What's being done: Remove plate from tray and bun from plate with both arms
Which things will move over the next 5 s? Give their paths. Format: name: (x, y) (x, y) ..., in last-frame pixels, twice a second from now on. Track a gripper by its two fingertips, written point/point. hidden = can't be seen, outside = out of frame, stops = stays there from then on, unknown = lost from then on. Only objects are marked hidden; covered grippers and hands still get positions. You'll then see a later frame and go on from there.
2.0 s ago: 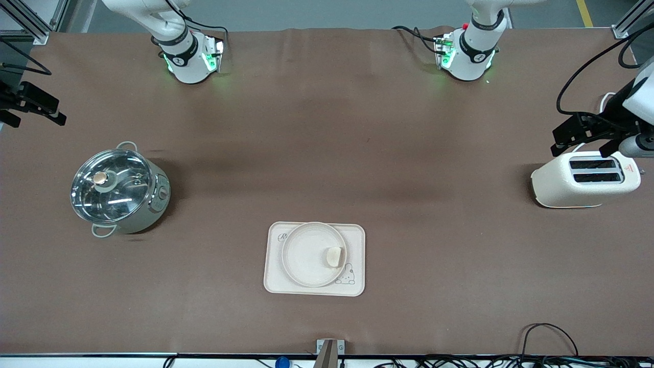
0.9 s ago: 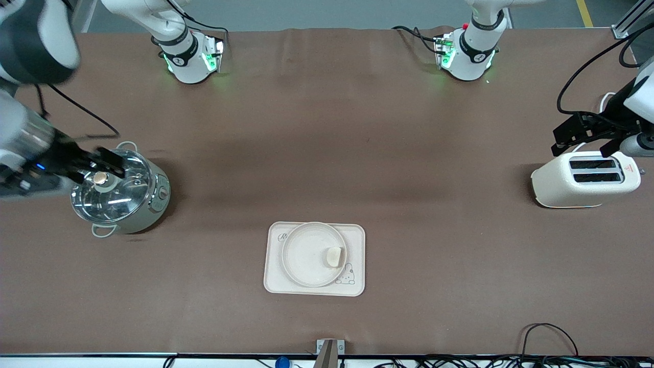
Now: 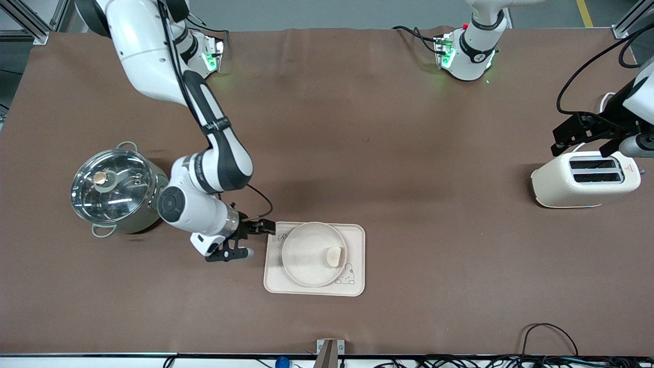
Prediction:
round cream plate: (314, 255) (314, 255) (314, 255) (317, 255) (321, 253) (326, 226) (329, 187) (330, 178) stops
small white bun: (334, 257) (334, 257) (335, 257) (337, 257) (342, 255) (347, 228) (349, 187) (349, 178) stops
robot's left gripper: (555, 153)/(600, 153) (555, 152)/(600, 153) (555, 152)/(600, 153) (555, 152)/(600, 153) (555, 152)/(600, 153) (555, 152)/(600, 153) (555, 152)/(600, 153) (555, 152)/(600, 153) (554, 152)/(599, 153) (548, 146)/(592, 148) (490, 142)/(530, 144)
robot's right gripper: (246, 236)/(272, 232) (273, 250)/(294, 250) (282, 254)/(294, 254) (288, 254)/(290, 254) (290, 257)/(291, 257) (295, 231)/(296, 231) (300, 188)/(301, 188) (301, 182)/(303, 182) (301, 184)/(303, 184) (289, 189)/(309, 186) (245, 198)/(273, 194)

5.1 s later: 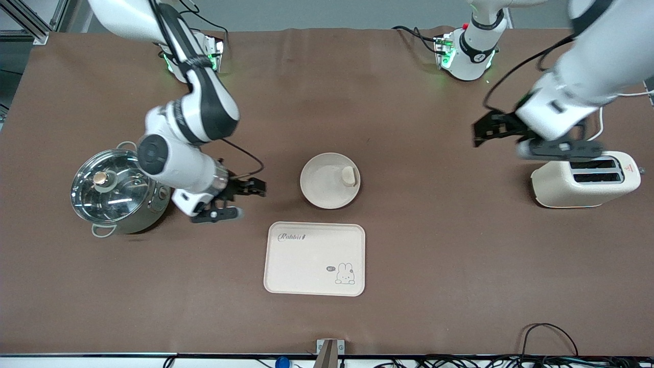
robot's left gripper: (477, 143)/(517, 145) (371, 173)/(405, 177) (334, 178)/(363, 178) (329, 181)/(355, 181) (333, 180)/(354, 179) (341, 180)/(345, 180) (385, 198)/(389, 198) (459, 225)/(463, 225) (452, 228)/(474, 229) (464, 239)/(495, 239) (490, 226)/(529, 225)
robot's right gripper: (236, 198)/(264, 194) (127, 182)/(161, 179) (58, 141)/(95, 139) (50, 136)/(88, 134) (49, 136)/(87, 134) (41, 135)/(80, 134) (38, 135)/(78, 132) (35, 134)/(75, 132) (42, 140)/(85, 136) (39, 142)/(81, 139) (34, 141)/(77, 138)

